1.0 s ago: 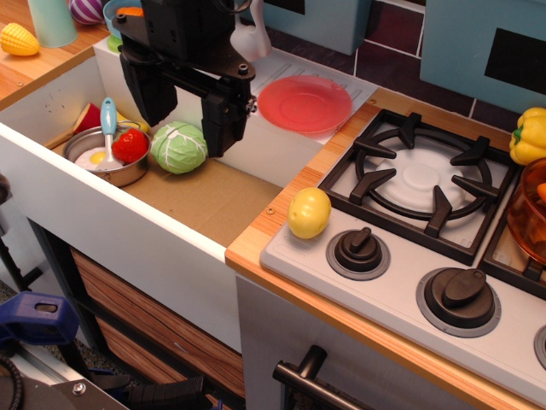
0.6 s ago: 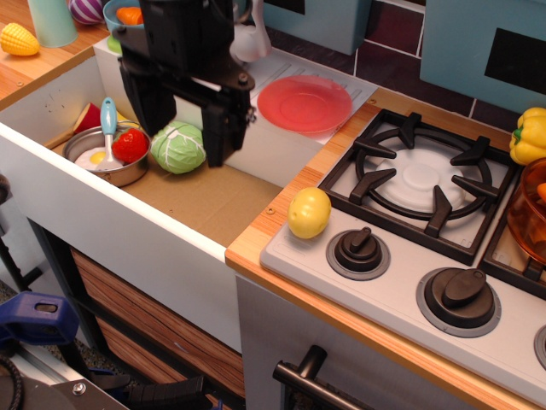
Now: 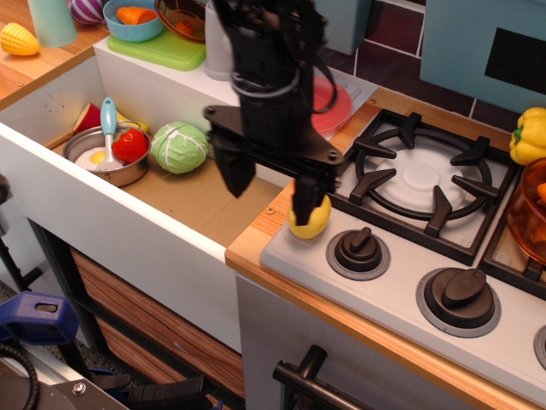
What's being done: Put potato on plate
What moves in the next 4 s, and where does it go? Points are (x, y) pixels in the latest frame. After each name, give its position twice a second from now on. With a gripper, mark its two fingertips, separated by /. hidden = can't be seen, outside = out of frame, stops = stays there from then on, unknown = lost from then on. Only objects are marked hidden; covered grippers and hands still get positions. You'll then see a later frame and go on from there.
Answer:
yellow potato: (309, 213) (309, 213) (322, 220) (312, 216) (301, 212) (296, 162) (300, 111) (312, 103) (318, 94)
red plate: (305, 104) (305, 104) (305, 104) (305, 104) (305, 104) (305, 104) (304, 103) (303, 99) (300, 93)
black robot gripper: (237, 197)/(301, 225) (286, 192)/(348, 215) (294, 208)/(357, 231) (285, 217)/(341, 236) (277, 225)/(325, 241) (272, 178)/(314, 196) (277, 123)/(313, 143) (293, 111)/(323, 133) (300, 100)/(328, 122)

